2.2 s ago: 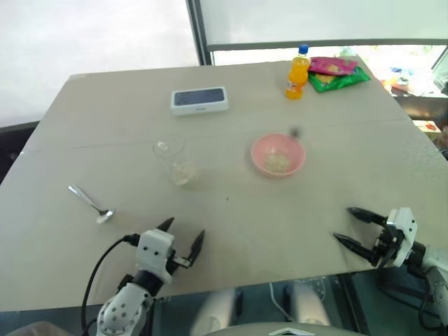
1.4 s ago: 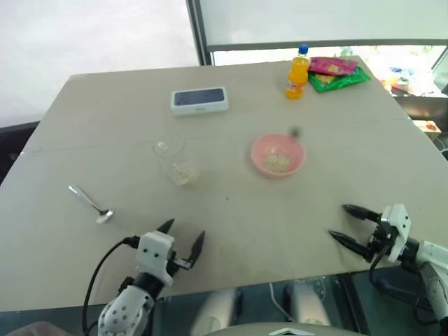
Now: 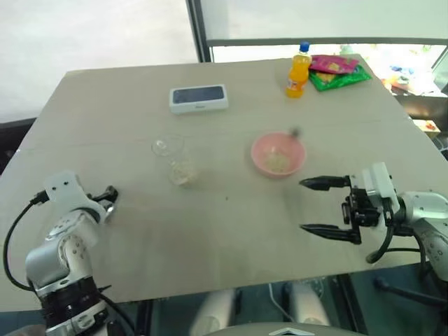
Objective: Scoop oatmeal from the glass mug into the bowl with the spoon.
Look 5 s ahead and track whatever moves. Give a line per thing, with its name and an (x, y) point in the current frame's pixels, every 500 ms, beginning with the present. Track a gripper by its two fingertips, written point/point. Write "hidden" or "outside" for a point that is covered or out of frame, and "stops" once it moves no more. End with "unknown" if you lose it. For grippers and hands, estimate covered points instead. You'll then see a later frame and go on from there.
metal spoon: (94, 206) (85, 199) (121, 184) (227, 160) (256, 184) (266, 190) (279, 181) (296, 168) (302, 164) stops
left gripper: (85, 190)/(112, 188) (76, 190)/(91, 189) (118, 179)/(123, 181) (225, 160)/(228, 165) (254, 184)/(256, 188) (263, 190)/(266, 195) (243, 195)/(253, 207) (190, 188)/(210, 202) (134, 163)/(157, 173) (131, 150)/(151, 160) (146, 145)/(166, 154)
right gripper: (299, 183)/(300, 226) (301, 176)/(300, 219) (301, 164)/(298, 205) (302, 146)/(295, 179) (277, 148)/(275, 171) (266, 156)/(266, 167) (284, 150)/(283, 154) (304, 139)/(302, 142) (311, 136)/(310, 139) (314, 138)/(312, 142) (314, 139)/(313, 143)

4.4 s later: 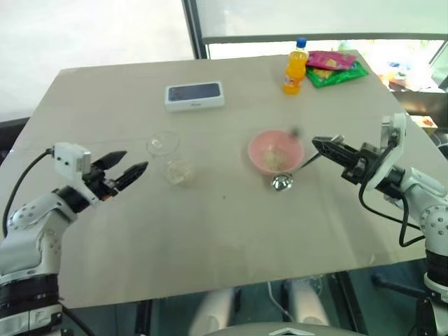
metal spoon: (304, 166) (304, 166) (302, 162) (296, 141) (284, 124) (252, 122) (245, 144) (245, 142) (252, 126) (255, 121) (257, 125)
glass mug: (172, 158) (174, 159) (179, 159) (197, 157) (215, 155) (229, 153) (235, 153) stops
left gripper: (127, 151)/(148, 162) (143, 146)/(163, 155) (160, 141)/(177, 150) (181, 141)/(190, 147) (200, 140)/(204, 144) (214, 136)/(217, 141) (223, 134)/(226, 138) (224, 133)/(227, 137) (222, 134)/(226, 138) (218, 137)/(221, 141) (216, 137)/(220, 141)
right gripper: (314, 138)/(312, 141) (314, 139)/(313, 143) (313, 135)/(312, 139) (309, 110)/(308, 114) (297, 90)/(296, 94) (254, 88)/(253, 92) (239, 120)/(237, 124) (240, 118)/(238, 122) (254, 97)/(254, 100) (264, 88)/(264, 91) (270, 94)/(270, 97)

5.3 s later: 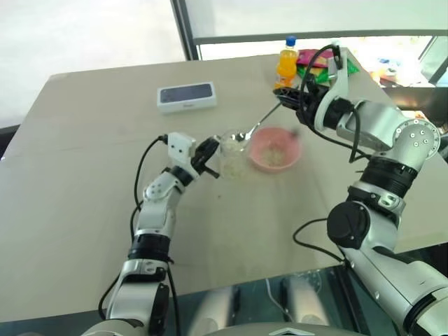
metal spoon: (259, 123) (266, 109) (286, 125) (286, 116) (273, 113) (248, 94) (243, 128) (237, 150) (236, 155) stops
left gripper: (216, 137)/(220, 141) (215, 138)/(218, 142) (213, 139)/(216, 144) (212, 140)/(215, 145) (211, 141)/(215, 145) (211, 142)/(215, 147) (211, 144)/(216, 149) (211, 144)/(216, 149) (213, 147)/(219, 152) (210, 149)/(218, 153) (194, 166)/(207, 170)
right gripper: (274, 90)/(274, 93) (287, 74)/(287, 78) (307, 92)/(307, 95) (287, 85)/(286, 89) (270, 82)/(269, 85) (252, 52)/(251, 56) (241, 83)/(240, 88) (247, 71)/(252, 81) (252, 67)/(257, 78) (254, 68)/(260, 80) (289, 108)/(287, 120)

